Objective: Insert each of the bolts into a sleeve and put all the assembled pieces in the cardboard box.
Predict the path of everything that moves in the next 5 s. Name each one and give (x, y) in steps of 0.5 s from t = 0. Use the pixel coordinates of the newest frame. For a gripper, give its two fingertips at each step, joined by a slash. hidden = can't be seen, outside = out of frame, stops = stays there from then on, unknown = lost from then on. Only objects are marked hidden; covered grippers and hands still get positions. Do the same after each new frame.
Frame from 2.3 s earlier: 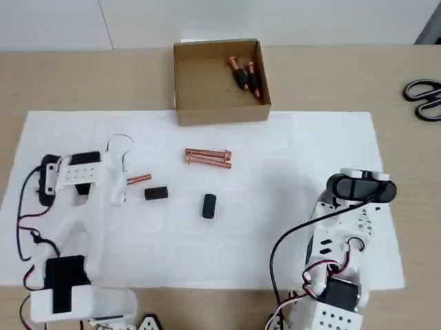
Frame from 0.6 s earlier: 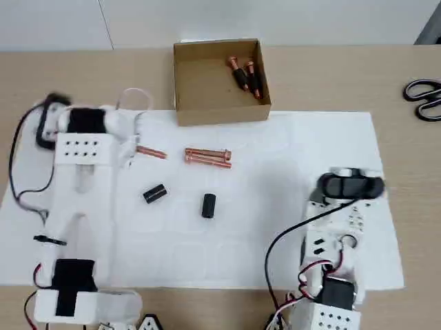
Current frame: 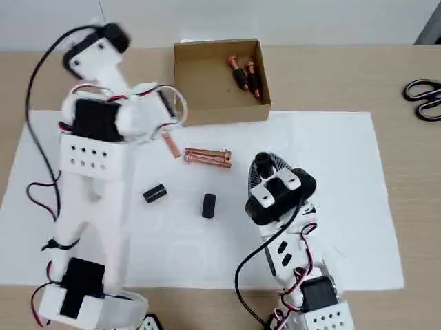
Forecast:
copper bolt: (165, 133) (202, 94) (218, 110) (226, 113) (234, 116) (240, 120) (249, 131) (258, 144) (276, 147) (293, 151) hidden
black sleeve: (264, 164) (251, 159) (254, 151) (253, 152) (252, 152) (253, 151) (253, 152) (260, 152) (276, 153) (293, 153) hidden
left gripper: (156, 123)/(162, 122) (197, 89)/(208, 91) (212, 105)/(227, 107) (220, 106)/(235, 108) (227, 108)/(244, 109) (232, 111)/(250, 113) (242, 120)/(259, 125) (233, 131)/(247, 138) (200, 135)/(211, 140) (167, 140)/(174, 143) (149, 142)/(154, 143)
right gripper: (255, 159)/(271, 153) (240, 154)/(258, 146) (243, 147)/(261, 139) (243, 147)/(261, 139) (243, 148)/(260, 139) (243, 147)/(260, 139) (243, 147)/(261, 139) (250, 147)/(268, 139) (266, 145)/(285, 139) (283, 144)/(303, 138) (276, 130)/(295, 126)

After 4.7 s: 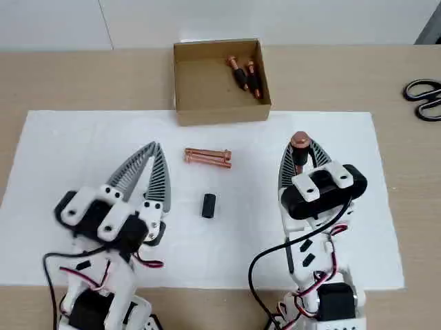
left gripper: (154, 142)/(159, 144) (146, 142)/(151, 143) (138, 141)/(143, 142) (130, 140)/(135, 142) (130, 140)/(134, 141) (130, 140)/(135, 142) (120, 140)/(125, 141) (109, 139)/(114, 140) (103, 139)/(109, 139) stops
right gripper: (289, 143)/(309, 138) (267, 122)/(285, 117) (245, 100)/(260, 96) (223, 79)/(236, 75) (220, 89)/(234, 84) (212, 72)/(235, 61) (188, 72)/(208, 63) (164, 72)/(181, 64) (166, 89)/(183, 83) (209, 133)/(228, 127) (199, 167)/(220, 160)

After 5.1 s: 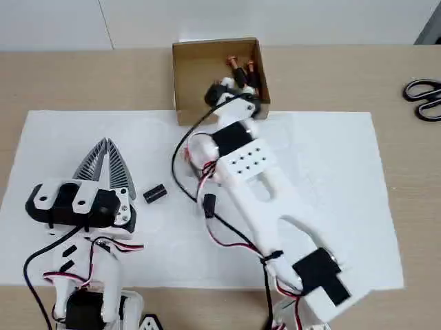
black sleeve: (209, 206) (209, 206) (209, 206) (209, 206) (215, 199) (233, 166) (264, 141) (276, 149) (282, 162) stops
left gripper: (105, 138)/(110, 139) (105, 138)/(110, 139) (105, 138)/(110, 139) (105, 138)/(110, 139) (105, 138)/(110, 139) (108, 142)/(113, 143) (124, 160)/(129, 160) (124, 158)/(130, 158) (126, 149)/(132, 149) (153, 148)/(161, 149) (191, 154)/(198, 160)
right gripper: (194, 173)/(216, 166) (178, 195)/(201, 186) (192, 202)/(214, 196) (197, 206)/(217, 203) (208, 198)/(221, 200) (225, 164)/(240, 165) (252, 137)/(270, 136) (264, 143)/(282, 143) (271, 155)/(289, 154) stops

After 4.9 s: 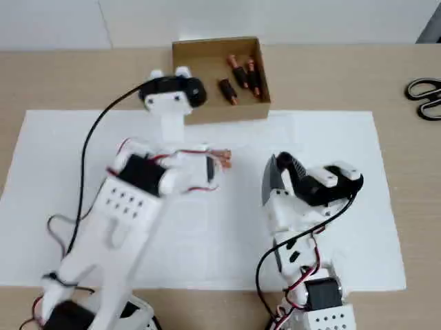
copper bolt: (207, 161) (207, 161) (207, 161) (207, 161) (207, 161) (207, 161) (208, 160) (208, 157) (213, 168) (216, 182) (215, 180)
black sleeve: (284, 162) (283, 162) (283, 162) (283, 162) (325, 161) (330, 161) (334, 162) stops
left gripper: (191, 154)/(198, 159) (193, 154)/(200, 163) (194, 150)/(195, 165) (201, 145)/(201, 163) (199, 131)/(199, 148) (207, 137)/(206, 155) (213, 143)/(212, 160) (216, 144)/(214, 158) (216, 144)/(215, 155) (215, 145)/(215, 153) (215, 143)/(214, 151)
right gripper: (274, 155)/(291, 154) (273, 155)/(290, 154) (273, 155)/(290, 154) (273, 155)/(290, 154) (315, 152)/(332, 155) (321, 152)/(338, 157) (325, 152)/(342, 157) stops

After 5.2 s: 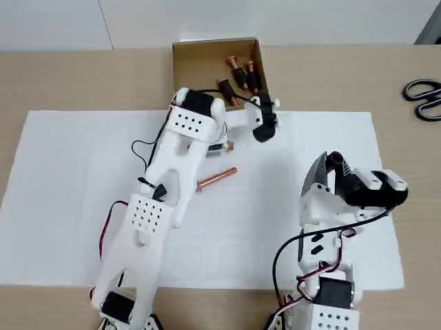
copper bolt: (210, 146) (208, 127) (205, 108) (211, 95) (222, 85) (189, 84) (120, 113) (123, 117) (177, 107) (207, 120) (236, 134)
black sleeve: (334, 162) (314, 162) (294, 162) (266, 168) (232, 178) (223, 179) (238, 169) (228, 175) (222, 177) (229, 170) (236, 162)
left gripper: (214, 142)/(214, 151) (212, 123)/(212, 131) (209, 104)/(211, 112) (211, 91)/(218, 99) (217, 82)/(231, 89) (181, 79)/(201, 86) (108, 110)/(134, 114) (112, 114)/(134, 112) (165, 102)/(184, 98) (198, 113)/(217, 114) (231, 124)/(249, 130)
right gripper: (326, 152)/(342, 157) (305, 154)/(322, 156) (283, 155)/(301, 155) (255, 163)/(271, 158) (221, 176)/(236, 166) (211, 177)/(226, 166) (227, 165)/(243, 156) (217, 172)/(232, 162) (211, 174)/(227, 163) (218, 167)/(235, 157) (225, 159)/(243, 150)

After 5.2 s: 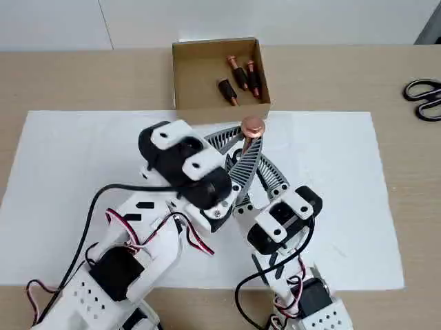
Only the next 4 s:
copper bolt: (248, 139) (244, 149) (240, 156) (239, 160) (253, 162) hidden hidden (246, 60) hidden
black sleeve: (239, 159) (239, 159) (238, 159) (238, 161) (252, 162) hidden hidden (245, 63) hidden
left gripper: (245, 128)/(262, 136) (240, 138)/(256, 146) (232, 141)/(251, 155) (222, 147)/(244, 166) (169, 153)/(185, 163) (127, 159)/(133, 161) (116, 165)/(122, 166) (101, 156)/(106, 157) (103, 158)/(107, 159)
right gripper: (228, 156)/(246, 148) (228, 156)/(246, 147) (228, 156)/(246, 146) (228, 157)/(246, 146) (242, 155)/(259, 146) (257, 128)/(275, 121) (250, 87)/(266, 82) (237, 69)/(251, 65) (234, 78)/(248, 74)

